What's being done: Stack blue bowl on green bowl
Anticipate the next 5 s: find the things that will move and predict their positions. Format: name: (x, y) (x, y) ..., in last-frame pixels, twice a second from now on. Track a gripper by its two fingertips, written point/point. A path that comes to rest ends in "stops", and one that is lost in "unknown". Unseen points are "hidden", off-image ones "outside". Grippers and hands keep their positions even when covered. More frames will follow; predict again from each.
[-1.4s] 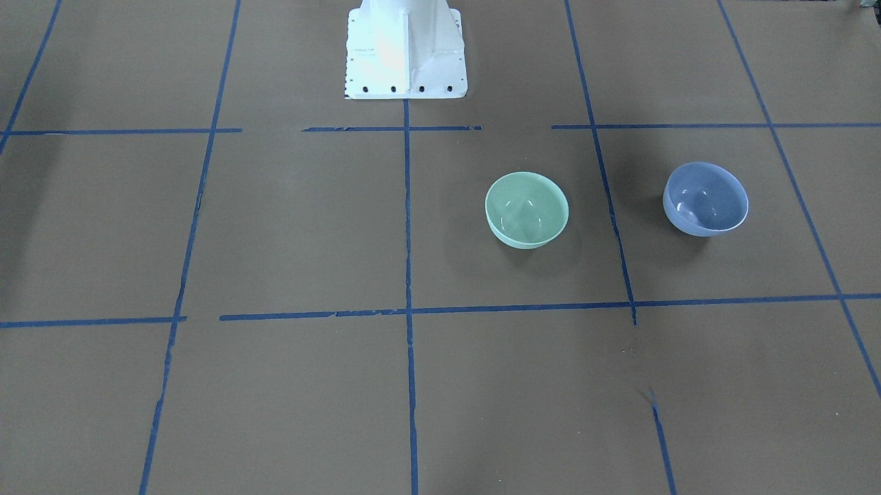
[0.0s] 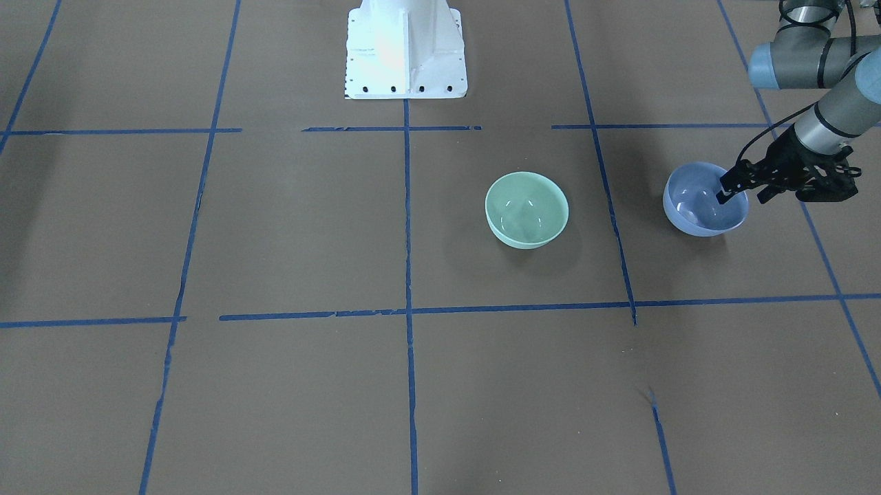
blue bowl: (705, 199) (705, 199) (709, 176) (713, 150) (709, 128) (653, 131) (597, 135) (570, 152) (545, 170) (531, 179) (532, 180)
robot's left gripper: (757, 200)/(719, 200) (754, 202)/(719, 202) (737, 202)/(731, 202) (732, 166)/(730, 166) (754, 131)/(752, 130) (749, 104)/(747, 103) (637, 134)/(635, 134) (583, 175)/(581, 175) (566, 181)/(564, 181) stops

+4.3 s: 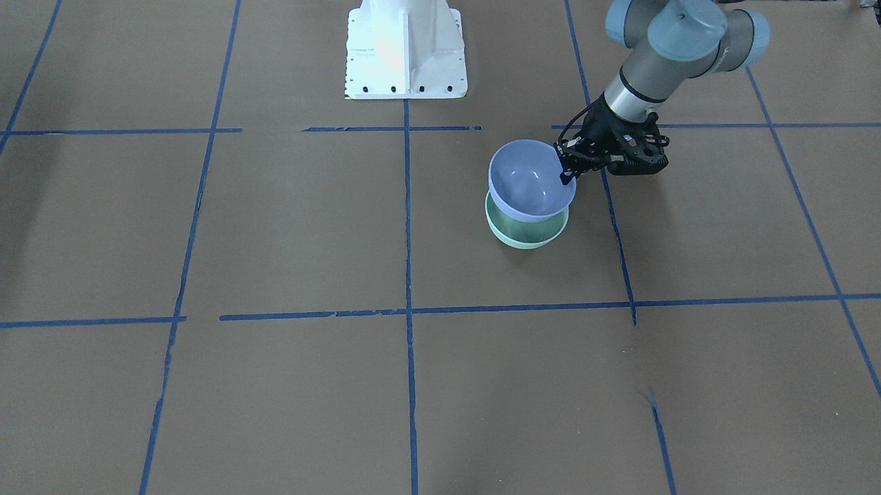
blue bowl: (531, 180) (530, 178) (534, 184) (535, 190) (532, 197) (529, 203) stops
robot's left gripper: (565, 181)/(563, 181) (564, 180)/(562, 180) (569, 184)/(567, 184) (569, 191)/(567, 191) (583, 194)/(553, 196) (639, 206)/(589, 200) (787, 222)/(725, 202) outside/(872, 195) outside outside outside

